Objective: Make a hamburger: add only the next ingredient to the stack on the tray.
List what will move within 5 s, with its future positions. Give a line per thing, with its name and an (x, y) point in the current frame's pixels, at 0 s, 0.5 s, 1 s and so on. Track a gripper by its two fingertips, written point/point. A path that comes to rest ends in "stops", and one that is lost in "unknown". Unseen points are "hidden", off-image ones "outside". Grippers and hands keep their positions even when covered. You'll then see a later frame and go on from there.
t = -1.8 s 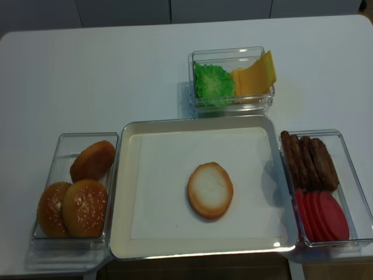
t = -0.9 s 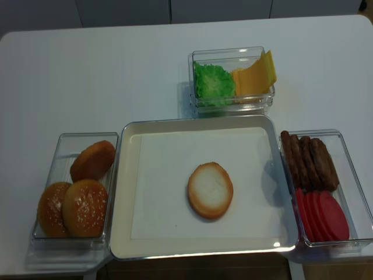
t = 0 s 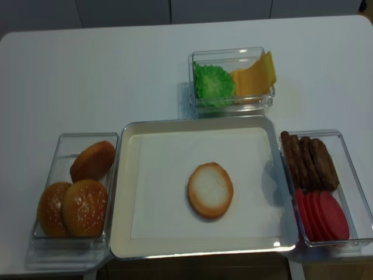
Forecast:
green lettuce leaf: (212, 84) (212, 84) (212, 84) (212, 84) (212, 84) (212, 84) (212, 84) (210, 83) (209, 83) (206, 78) (202, 71)
black robot gripper: outside (336, 127)/(339, 113) (300, 109)/(303, 97) (243, 82)/(248, 71) (198, 64)/(204, 54) (192, 74)/(202, 65) (196, 75)/(202, 66) (197, 73)/(201, 66) (198, 71)/(201, 66) (201, 63)/(202, 59) (201, 57)/(202, 52)

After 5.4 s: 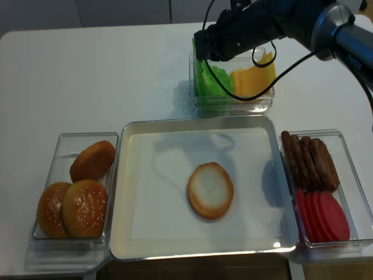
green lettuce leaf: (213, 85) (213, 85) (213, 85) (213, 85) (213, 85) (209, 82) (207, 74) (210, 58) (218, 34) (244, 78) (248, 133)
green lettuce leaf: (199, 67) (197, 69) (197, 71) (196, 71) (195, 72) (192, 71) (193, 73) stops
black robot gripper: (198, 58)/(199, 54) (193, 55)/(201, 49) (188, 53)/(199, 46) (186, 57)/(197, 51) (184, 64)/(196, 58) (190, 66)/(193, 62) (195, 61)/(197, 56) (203, 43)/(205, 38) (215, 13)/(216, 8) (241, 56)/(242, 49) (243, 116)/(244, 109)

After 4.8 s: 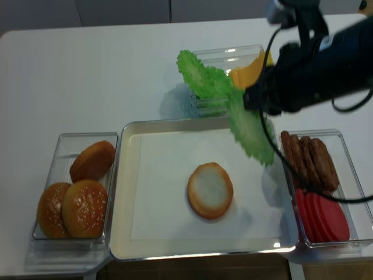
green lettuce leaf: (251, 126) (244, 143) (238, 143) (229, 152) (224, 158) (214, 177) stops
black robot gripper: (245, 108)/(246, 101) (240, 127)/(241, 121) (234, 128)/(235, 122) (226, 137)/(227, 131) (219, 145)/(222, 135) (210, 150)/(224, 134) (245, 153)/(259, 134) (282, 155)/(295, 133) (313, 157)/(325, 133) outside outside

